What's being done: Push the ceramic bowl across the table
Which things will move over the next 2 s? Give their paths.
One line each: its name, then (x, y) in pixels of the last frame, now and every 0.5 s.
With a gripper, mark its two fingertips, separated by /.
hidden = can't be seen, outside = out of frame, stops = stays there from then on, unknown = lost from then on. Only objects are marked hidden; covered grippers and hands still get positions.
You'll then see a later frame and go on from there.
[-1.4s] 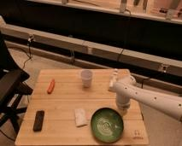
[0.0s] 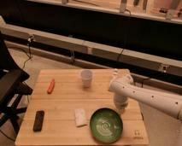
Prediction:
green ceramic bowl: (106, 125) (106, 126) (105, 126) (103, 128) (100, 130)
robot's right gripper: (118, 114)/(118, 112) (117, 113)/(117, 112) (117, 114)/(116, 113) (115, 116)/(114, 115) (112, 118)/(112, 117)

